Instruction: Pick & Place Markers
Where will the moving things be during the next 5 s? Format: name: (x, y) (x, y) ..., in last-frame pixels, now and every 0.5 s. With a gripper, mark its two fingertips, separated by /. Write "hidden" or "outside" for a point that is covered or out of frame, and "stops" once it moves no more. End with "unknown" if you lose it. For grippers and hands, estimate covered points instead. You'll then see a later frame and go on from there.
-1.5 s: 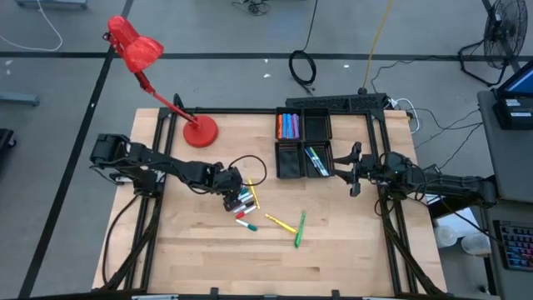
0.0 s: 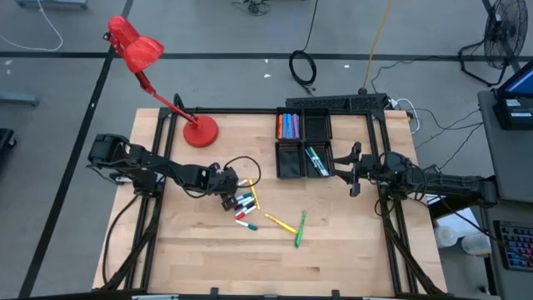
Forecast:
white marker with yellow cap: (238, 184) (246, 172) (254, 161) (261, 149) (263, 158) (264, 157) (271, 160) (279, 152) (286, 143) hidden (315, 130)
robot's left gripper: (229, 188)/(230, 190) (242, 185)/(242, 187) (259, 167)/(259, 170) (263, 148)/(263, 150) (266, 158)/(265, 160) (266, 157)/(266, 159) (274, 160)/(273, 163) (275, 158)/(275, 161) (267, 129)/(271, 137) (263, 126)/(266, 133) (262, 128)/(266, 135)
robot's right gripper: (330, 170)/(331, 163) (330, 170)/(331, 163) (335, 159)/(336, 151) (329, 141)/(332, 133) (287, 157)/(291, 142) (281, 163)/(285, 146) (273, 164)/(276, 149) (273, 158)/(274, 157) (290, 129)/(290, 128) (312, 110)/(313, 110) (311, 112)/(315, 110)

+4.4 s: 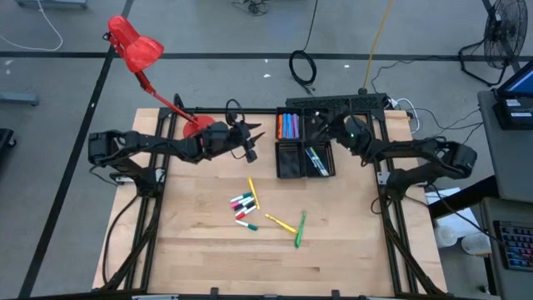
white marker with teal cap: (241, 197) (241, 197) (241, 197) (241, 197) (241, 197) (241, 197) (242, 193) (252, 184) (263, 174) (273, 164) (273, 163)
long yellow pen: (254, 193) (254, 193) (254, 193) (254, 193) (254, 193) (254, 193) (259, 189) (260, 188) stops
robot's left gripper: (261, 125)/(265, 132) (263, 128)/(266, 135) (258, 135)/(261, 143) (251, 163)/(253, 171) (240, 189)/(240, 198) (239, 192)/(240, 200) (234, 194)/(234, 195) (251, 169)/(251, 171) (268, 161)/(268, 162) (277, 162)/(277, 164) (276, 162)/(276, 163)
robot's right gripper: (311, 110)/(312, 109) (312, 112)/(314, 110) (310, 113)/(314, 109) (293, 133)/(295, 127) (292, 133)/(295, 127) (295, 129)/(297, 123) (295, 128)/(298, 122) (295, 127)/(298, 121) (283, 160)/(285, 145) (271, 167)/(272, 153) (271, 161)/(272, 159)

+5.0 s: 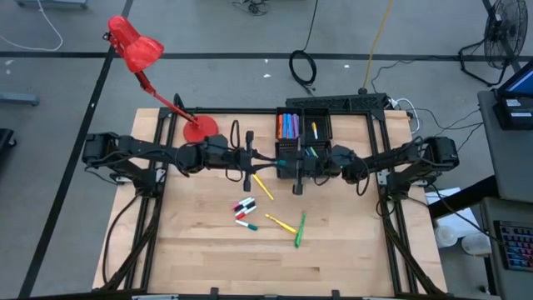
white marker with teal cap: (273, 163) (287, 145) (311, 122) hidden hidden hidden (315, 120) stops
robot's left gripper: (276, 162)/(276, 163) (263, 139)/(267, 149) (254, 136)/(260, 151) (255, 136)/(261, 151) (255, 137)/(260, 149) (255, 137)/(260, 150) (248, 152)/(251, 165) (239, 188)/(240, 200) (239, 193)/(242, 204) (235, 194)/(239, 204) (240, 197)/(240, 199)
robot's right gripper: (271, 161)/(272, 159) (279, 141)/(279, 140) (301, 116)/(302, 115) (312, 117)/(313, 117) (313, 119)/(315, 118) (310, 119)/(316, 115) (305, 118)/(311, 113) (301, 116)/(306, 110) (301, 111)/(306, 104) stops

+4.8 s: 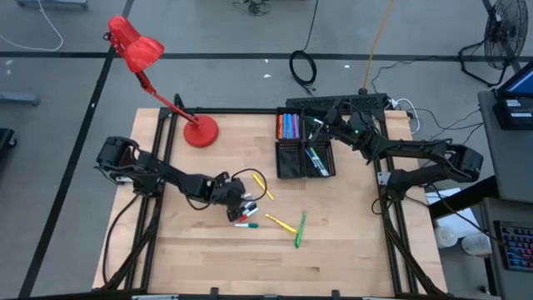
white marker with pink cap: (241, 198) (247, 190) (265, 161) (267, 161) (269, 162) (270, 162) (273, 160) (284, 146) (301, 130) hidden hidden
robot's left gripper: (236, 198)/(237, 200) (255, 190)/(256, 192) (270, 160)/(270, 162) (272, 155)/(272, 157) (277, 160)/(276, 163) (277, 164)/(277, 167) (277, 165)/(277, 167) (280, 151)/(279, 160) (272, 132)/(275, 142) stops
robot's right gripper: (301, 112)/(306, 105) (300, 113)/(305, 106) (295, 126)/(299, 119) (286, 151)/(287, 142) (276, 167)/(280, 151) (274, 168)/(276, 157) (270, 161)/(270, 160) (272, 150)/(272, 148) (293, 124)/(293, 123) (315, 113)/(316, 112) (312, 116)/(313, 115)

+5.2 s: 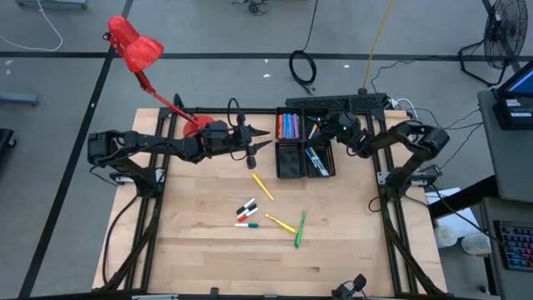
white marker with black cap: (246, 206) (246, 206) (246, 206) (246, 206) (246, 206) (245, 207) (244, 210) (242, 211) (243, 210) (243, 205) (247, 191)
robot's left gripper: (270, 133)/(272, 140) (270, 133)/(272, 140) (269, 135)/(271, 142) (247, 193)/(248, 201) (241, 196)/(244, 206) (241, 201)/(244, 210) (241, 206)/(244, 214) (242, 209)/(244, 216) (237, 208)/(239, 213) (234, 202)/(235, 206) (242, 191)/(242, 193)
robot's right gripper: (314, 116)/(315, 116) (313, 118)/(317, 116) (306, 115)/(309, 111) (302, 126)/(305, 121) (304, 123)/(307, 117) (308, 118)/(312, 112) stops

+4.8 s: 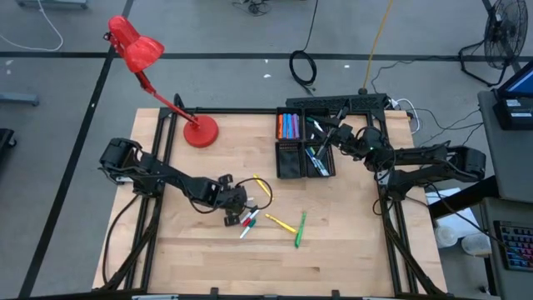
white marker with black cap: (243, 201) (251, 179) (269, 157) (268, 159) (268, 162) (281, 147) (299, 134) (315, 127) stops
robot's left gripper: (235, 199)/(236, 201) (258, 177)/(258, 179) (273, 156)/(272, 159) (272, 159)/(272, 162) (272, 160)/(272, 162) (273, 157)/(271, 166) (266, 133)/(270, 147) (265, 135)/(268, 147) (262, 159)/(263, 170) (255, 196)/(256, 207) (245, 206)/(247, 215)
robot's right gripper: (307, 119)/(310, 114) (305, 121)/(308, 116) (296, 146)/(298, 139) (271, 161)/(275, 147) (268, 161)/(269, 156) (273, 147)/(273, 145) (294, 121)/(295, 120) (313, 118)/(315, 116) (307, 120)/(313, 114) (303, 145)/(307, 135) (300, 164)/(302, 154)

